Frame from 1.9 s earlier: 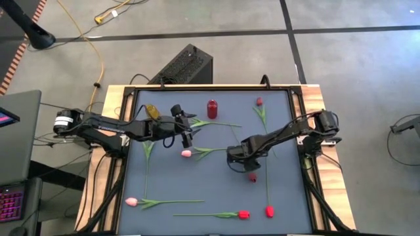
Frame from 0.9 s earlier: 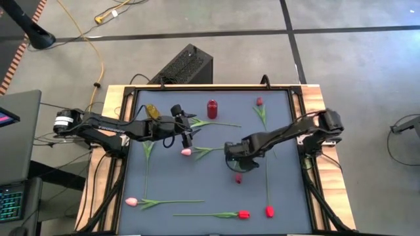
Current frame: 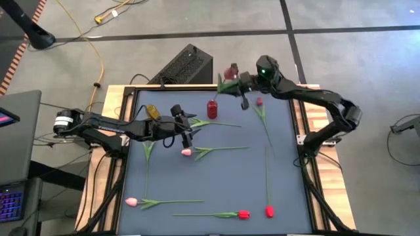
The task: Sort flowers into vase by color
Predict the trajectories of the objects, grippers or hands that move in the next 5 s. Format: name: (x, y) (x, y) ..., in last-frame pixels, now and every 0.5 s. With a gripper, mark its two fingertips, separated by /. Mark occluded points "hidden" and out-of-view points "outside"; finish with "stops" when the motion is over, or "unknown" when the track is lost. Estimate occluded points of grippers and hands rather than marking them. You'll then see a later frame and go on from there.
dark red tulip with leaves: (224, 82) (223, 80) (221, 79) (219, 77) (219, 77) (219, 79) (220, 85) (222, 90) stops
robot's right gripper: (218, 92)/(218, 92) (217, 86)/(217, 86) (214, 89)/(214, 89) (215, 84)/(215, 84) (215, 88)/(215, 87) (214, 90)/(214, 88) (218, 93)/(218, 87) (224, 91)/(224, 84) (241, 91)/(243, 84) (253, 106)/(257, 101) (258, 124)/(263, 120)

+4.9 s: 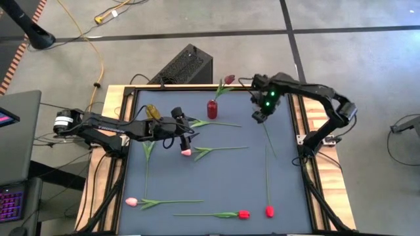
dark red tulip with leaves: (264, 125) (264, 125) (264, 125) (261, 117) (257, 103) (252, 89) (241, 103) (230, 103) (223, 96) (221, 93) (220, 92)
robot's right gripper: (258, 124)/(263, 120) (260, 126)/(266, 122) (262, 128)/(267, 124) (263, 126)/(263, 126) (260, 108)/(260, 107) (252, 89)/(252, 89) (239, 109)/(239, 109) (220, 109)/(220, 109) (217, 95)/(217, 95) stops

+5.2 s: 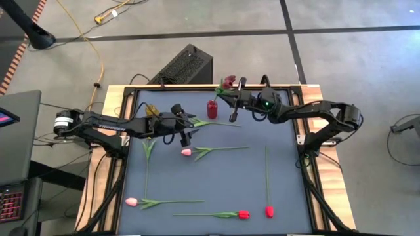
dark red tulip with leaves: (220, 92) (214, 96) (214, 98) (214, 100) stops
robot's left gripper: (196, 117)/(199, 129) (196, 117)/(199, 129) (195, 117)/(199, 129) (195, 117)/(199, 129) (195, 117)/(199, 129) (195, 120)/(199, 132) (197, 129)/(199, 142) (196, 150)/(195, 164) (198, 160)/(196, 174) (198, 162)/(195, 176) (198, 153)/(198, 167)
robot's right gripper: (217, 94)/(217, 93) (211, 98)/(212, 98) (211, 98)/(212, 96) (211, 101)/(212, 97) (213, 109)/(215, 100) (231, 118)/(232, 109) (245, 142)/(246, 133) (261, 176)/(262, 166) (270, 203)/(265, 192) (276, 212)/(269, 203) (275, 200)/(267, 196)

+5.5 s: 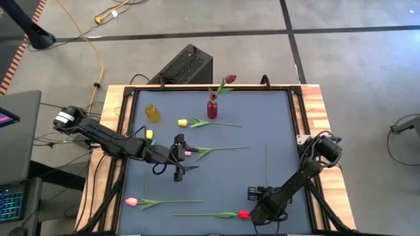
bright red leafless tulip: (268, 184) (262, 190) (245, 205) (224, 199) (215, 187) (215, 186) (219, 182) (218, 173) (207, 156) (196, 101) (191, 63)
robot's left gripper: (199, 152)/(199, 166) (199, 149)/(200, 163) (204, 157)/(202, 171) (220, 180)/(214, 195) (221, 179)/(216, 192) (220, 180)/(220, 181) (220, 179)/(220, 179) (218, 173)/(218, 173) (204, 157)/(204, 157) (199, 103)/(199, 103) (195, 62)/(195, 62)
robot's right gripper: (271, 190)/(264, 190) (264, 196)/(263, 196) (244, 205)/(244, 205) (222, 197)/(222, 197) (214, 187)/(214, 187) (213, 185)/(213, 184) (216, 183)/(215, 180) (231, 175)/(228, 168) (254, 161)/(253, 156) (243, 169)/(242, 164) (234, 174)/(234, 169)

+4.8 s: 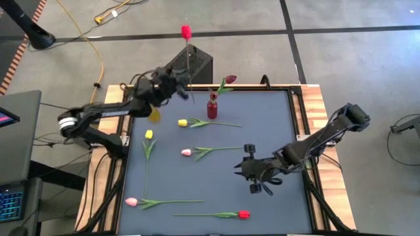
bright red leafless tulip: (189, 62) (194, 65) (198, 66) (203, 67) (206, 68) (206, 67) (206, 67) (207, 68) (215, 74) (218, 78) (218, 80)
robot's left gripper: (194, 68)/(194, 68) (200, 67)/(200, 67) (203, 69)/(203, 69) (210, 70)/(210, 70) (211, 71)/(211, 71) (211, 73)/(211, 73) (210, 71)/(210, 71) (211, 72)/(211, 72) (218, 78)/(218, 78) (221, 82)/(221, 82) (221, 87)/(221, 87)

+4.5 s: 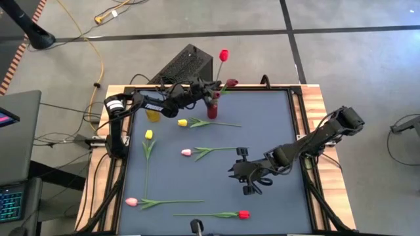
bright red leafless tulip: (218, 78) (218, 80) (217, 83) (219, 91) stops
robot's left gripper: (221, 82)/(221, 82) (221, 87)/(221, 87) (221, 88)/(221, 88) (217, 85)/(216, 89) (211, 87)/(211, 90) (190, 110)/(191, 114) (186, 154)/(185, 158) (190, 188)/(187, 193) (198, 212)/(196, 217) (206, 213)/(204, 219) (205, 210)/(204, 216)
robot's right gripper: (230, 176)/(229, 171) (229, 177)/(229, 172) (229, 177)/(229, 172) (229, 177)/(229, 172) (228, 177)/(228, 172) (226, 173)/(225, 168) (226, 179)/(225, 174) (229, 193)/(229, 187) (227, 201)/(226, 195) (228, 208)/(227, 203) (237, 221)/(236, 216)

